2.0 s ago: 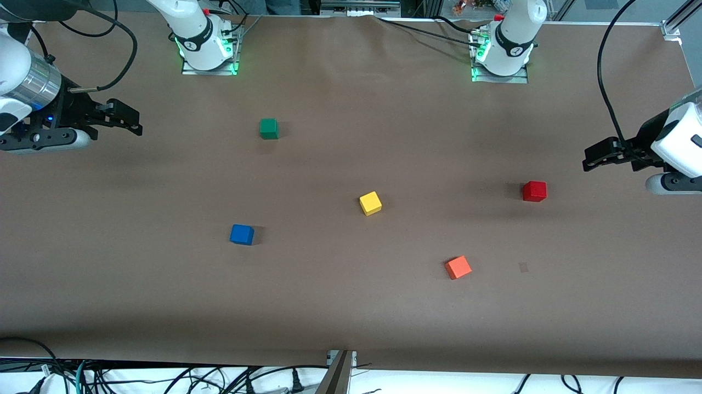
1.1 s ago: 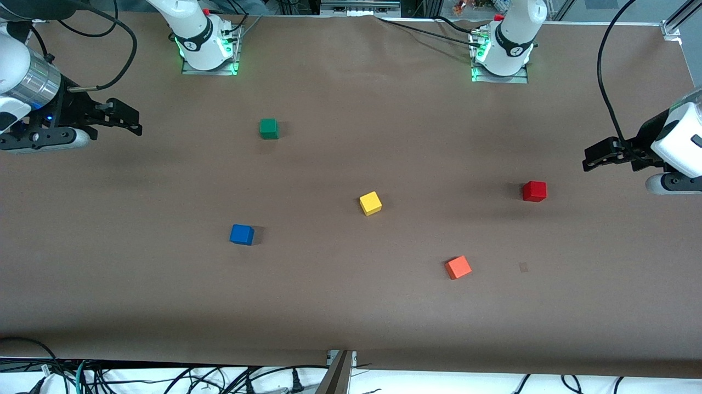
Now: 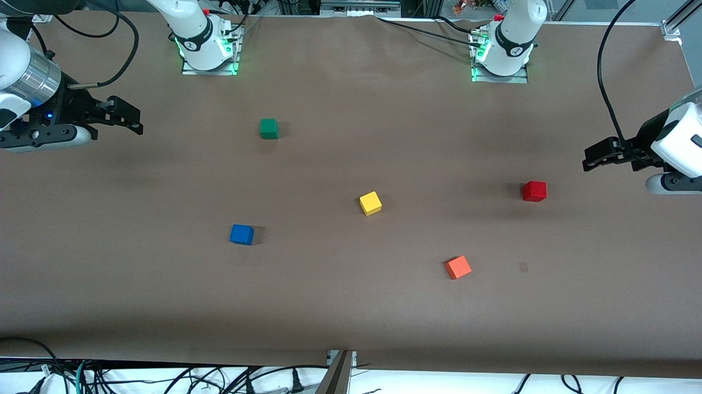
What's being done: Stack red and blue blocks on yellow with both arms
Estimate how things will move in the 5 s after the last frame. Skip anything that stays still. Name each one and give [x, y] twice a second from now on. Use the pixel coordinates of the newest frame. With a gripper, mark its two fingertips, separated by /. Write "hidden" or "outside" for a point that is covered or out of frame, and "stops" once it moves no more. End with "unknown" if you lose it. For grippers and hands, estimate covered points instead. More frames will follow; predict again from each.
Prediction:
robot's left gripper: [586, 165]/[632, 164] [586, 165]/[632, 164] [586, 165]/[632, 164] [588, 166]/[633, 165] [570, 178]/[612, 176] [538, 202]/[573, 201] [538, 194]/[568, 193] [529, 183]/[558, 185] [523, 178]/[551, 181] [526, 177]/[543, 179] [523, 184]/[540, 187]

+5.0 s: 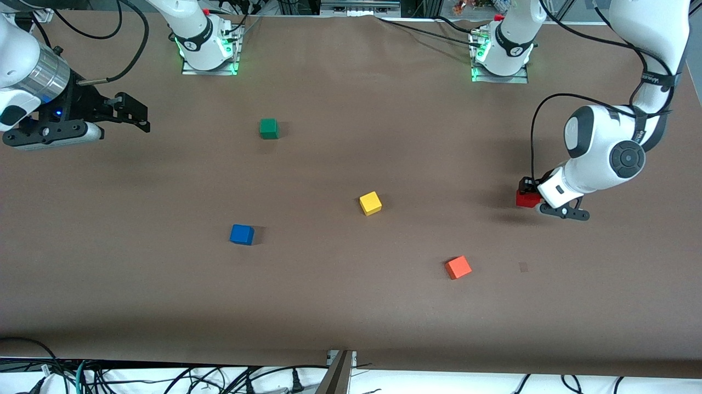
red block: [528, 197] [477, 204] [406, 199] hidden hidden hidden hidden [371, 197] stops
robot's left gripper: [523, 184]/[540, 186] [471, 192]/[491, 193] [396, 188]/[415, 186] [369, 189]/[386, 186] [360, 183]/[377, 180] [361, 186]/[378, 184] [359, 189]/[383, 185] [377, 207]/[407, 199] [442, 220]/[477, 212] [519, 191]/[562, 188] [582, 161]/[627, 157]
robot's right gripper: [105, 135]/[147, 129] [105, 135]/[147, 129] [105, 135]/[147, 129] [105, 135]/[147, 129] [105, 135]/[147, 129] [105, 135]/[147, 129] [105, 135]/[147, 129] [105, 135]/[147, 129] [106, 143]/[148, 137] [145, 178]/[179, 173] [192, 211]/[223, 212]

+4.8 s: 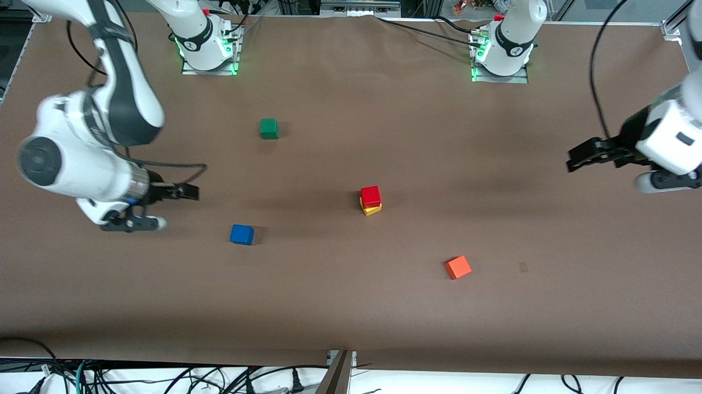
blue block: [242, 234] [242, 234] [243, 234] [253, 226] [310, 191] hidden hidden hidden hidden hidden hidden
robot's left gripper: [571, 166]/[615, 161] [586, 156]/[630, 152] [583, 158]/[627, 154] [584, 143]/[629, 142] stops
robot's right gripper: [163, 197]/[196, 196] [224, 228]/[252, 229] [222, 236]/[249, 239] [234, 237]/[251, 239] [286, 201]/[306, 200] [353, 167]/[373, 166] [357, 181]/[376, 180] [360, 193]/[379, 192] stops

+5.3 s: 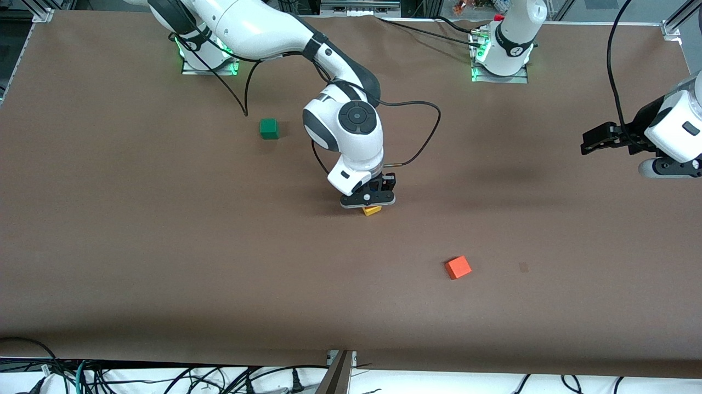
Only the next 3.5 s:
robot's right gripper: [358, 197]/[379, 196] [356, 196]/[381, 194] [330, 197]/[366, 197] [259, 177]/[299, 178] [198, 148]/[241, 149] [152, 139]/[194, 138] [139, 119]/[181, 118] unknown

